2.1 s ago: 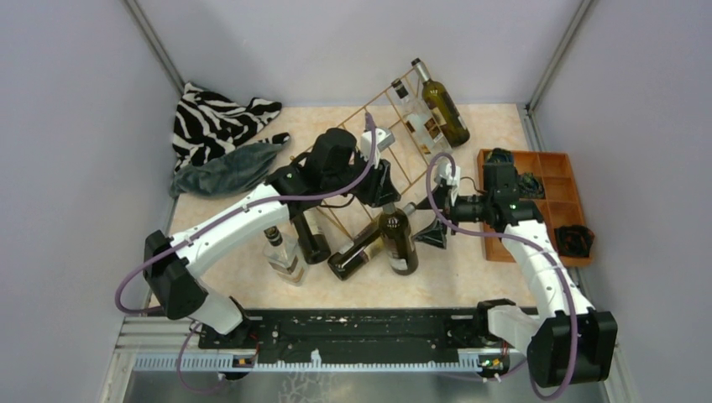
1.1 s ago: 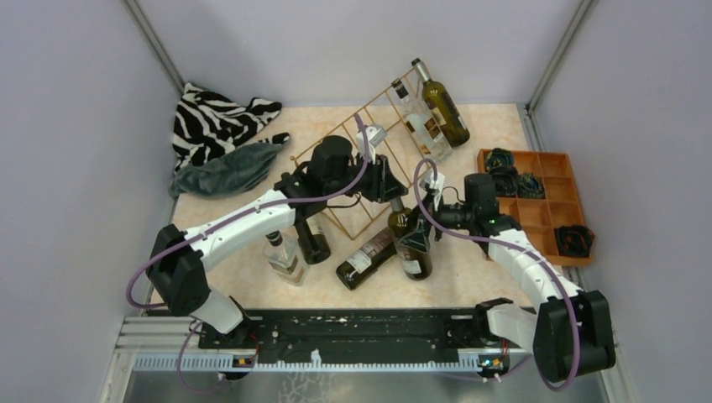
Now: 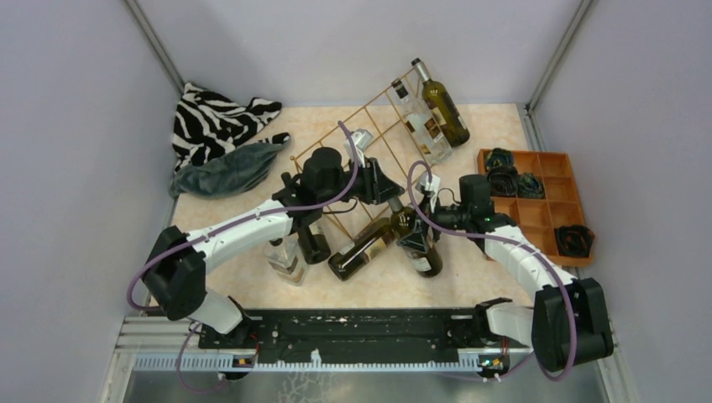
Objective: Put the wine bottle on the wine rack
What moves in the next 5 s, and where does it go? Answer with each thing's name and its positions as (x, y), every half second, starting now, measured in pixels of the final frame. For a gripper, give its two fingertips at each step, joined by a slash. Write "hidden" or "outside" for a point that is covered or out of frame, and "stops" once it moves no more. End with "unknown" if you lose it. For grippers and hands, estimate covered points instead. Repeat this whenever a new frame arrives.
green wine bottle with white label: (415, 237) (416, 238) (425, 234) (435, 213) (443, 177) (423, 149) (411, 142) (409, 140) stops
robot's left gripper: (396, 186)/(403, 189) (391, 182)/(407, 188) (376, 169)/(397, 181) (362, 170)/(382, 188) (351, 169)/(370, 190) (340, 169)/(360, 190) (335, 171)/(356, 190) stops
robot's right gripper: (397, 242)/(404, 221) (399, 242)/(405, 223) (409, 238)/(416, 220) (421, 225)/(431, 207) (426, 180)/(438, 162) (402, 149)/(415, 132) (391, 146)/(406, 130) (391, 144)/(407, 130) (389, 143)/(404, 129) stops

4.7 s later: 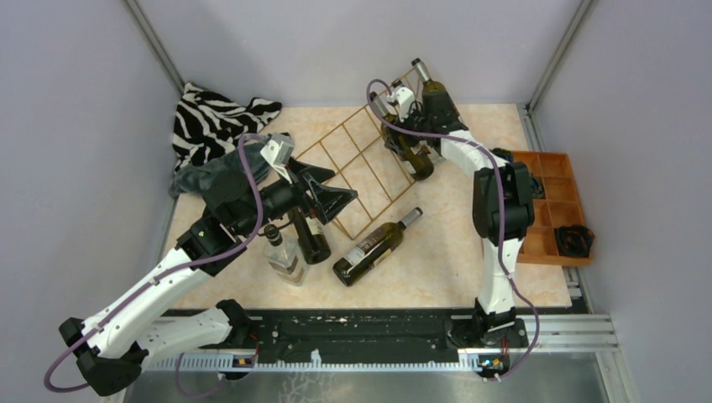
robot's left gripper: (334, 172)/(356, 191) (334, 172)/(356, 191) (334, 174)/(355, 192) (334, 174)/(356, 192) (336, 176)/(357, 195) (342, 177)/(359, 199) (363, 180)/(374, 202) (401, 194)/(419, 218) (408, 191)/(431, 217) (408, 205)/(429, 236) (409, 213)/(428, 243)
robot's right gripper: (386, 145)/(401, 130) (385, 145)/(400, 130) (384, 145)/(401, 130) (383, 145)/(403, 129) (384, 128)/(406, 108) (401, 149)/(422, 123) (433, 192)/(456, 167) (434, 199)/(455, 178) (438, 201)/(462, 181) (452, 200)/(478, 182) (452, 201)/(478, 184)

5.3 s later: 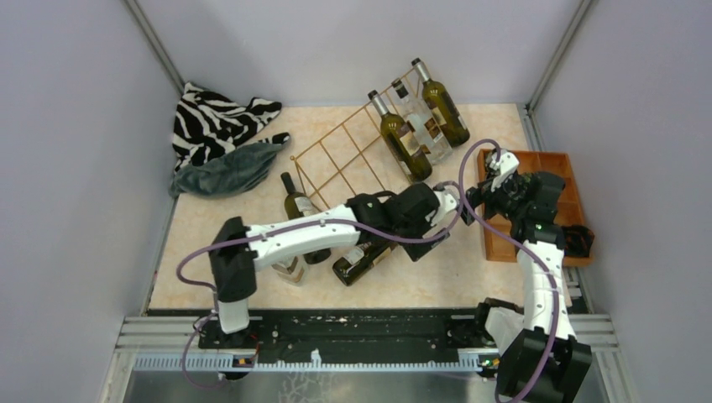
green wine bottle with brown label: (372, 250) (372, 250) (372, 250) (372, 250) (378, 249) (385, 244) (391, 229) (399, 215) (409, 200) (417, 196) (421, 197)
robot's left gripper: (405, 220)/(424, 248) (387, 219)/(407, 245) (377, 228)/(396, 252) (374, 235)/(393, 256) (376, 238)/(393, 258) (392, 226)/(411, 245) (393, 217)/(413, 231) (399, 201)/(419, 211) (406, 188)/(425, 195) (413, 184)/(431, 189) (418, 184)/(436, 190)
robot's right gripper: (452, 201)/(478, 184) (453, 202)/(478, 185) (453, 202)/(478, 186) (453, 202)/(478, 186) (453, 202)/(478, 186) (451, 203)/(476, 186) (442, 210)/(461, 191) (425, 222)/(436, 200) (417, 224)/(426, 204) (409, 222)/(418, 205) (405, 218)/(415, 204)

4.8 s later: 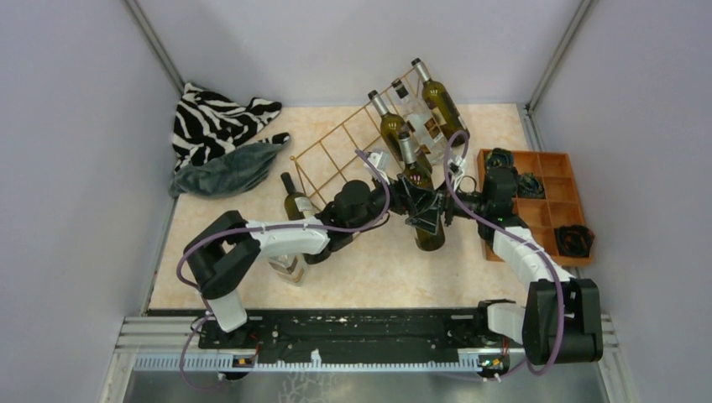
green wine bottle with brown label: (422, 198) (421, 196) (422, 198) (422, 201) (422, 203) (416, 193) (410, 180) (398, 166) (393, 162) (387, 157) (384, 158)
robot's left gripper: (417, 186)/(436, 191) (418, 184)/(436, 189) (418, 186)/(436, 190) (413, 181)/(432, 184) (400, 171)/(421, 176) (380, 158)/(405, 173) (354, 157)/(377, 182) (323, 168)/(345, 190) (313, 171)/(336, 191) stops
robot's right gripper: (405, 219)/(415, 204) (405, 218)/(413, 205) (405, 220)/(413, 208) (405, 223)/(410, 210) (405, 224)/(410, 211) (407, 228)/(412, 213) (410, 212)/(420, 194) (383, 188)/(397, 170) (377, 179)/(392, 163) stops

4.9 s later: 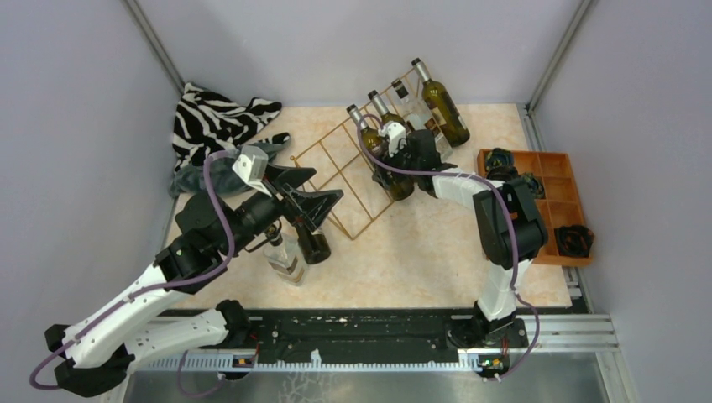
robot's left gripper: (316, 170)/(341, 190) (317, 171)/(343, 190) (317, 172)/(343, 191) (319, 172)/(345, 191) (319, 171)/(346, 191) (321, 173)/(347, 193) (318, 165)/(343, 188) (306, 170)/(334, 189) (287, 202)/(317, 211) (275, 213)/(308, 220) (269, 213)/(304, 219)
robot's right gripper: (373, 176)/(390, 163) (371, 176)/(387, 163) (371, 176)/(387, 162) (372, 177)/(388, 163) (369, 179)/(388, 162) (370, 170)/(391, 153) (375, 161)/(395, 137) (403, 224)/(413, 193) (411, 233)/(423, 203) stops

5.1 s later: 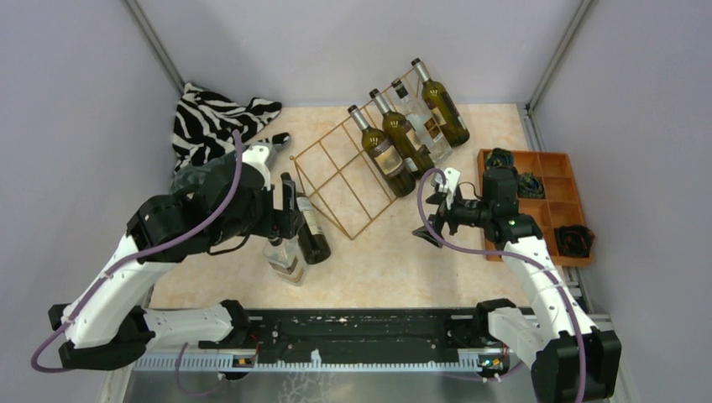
clear square glass bottle: (284, 258) (284, 258) (284, 258) (284, 258) (284, 258) (285, 256) (293, 259) (303, 264) (333, 266) (372, 254) (390, 250)
robot's left gripper: (268, 213)/(303, 219) (266, 214)/(302, 220) (269, 217)/(305, 224) (269, 221)/(304, 230) (269, 237)/(295, 244) (277, 239)/(288, 242) (283, 239)/(294, 243) (294, 244)/(304, 249) (316, 244)/(325, 250) (354, 222)/(362, 227) (377, 222)/(381, 230)
robot's right gripper: (413, 231)/(426, 201) (413, 232)/(426, 203) (413, 232)/(426, 204) (413, 233)/(426, 204) (413, 233)/(426, 204) (413, 233)/(426, 204) (413, 233)/(425, 205) (413, 233)/(425, 205) (412, 235)/(423, 206) (407, 247)/(411, 216) (397, 261)/(395, 230)

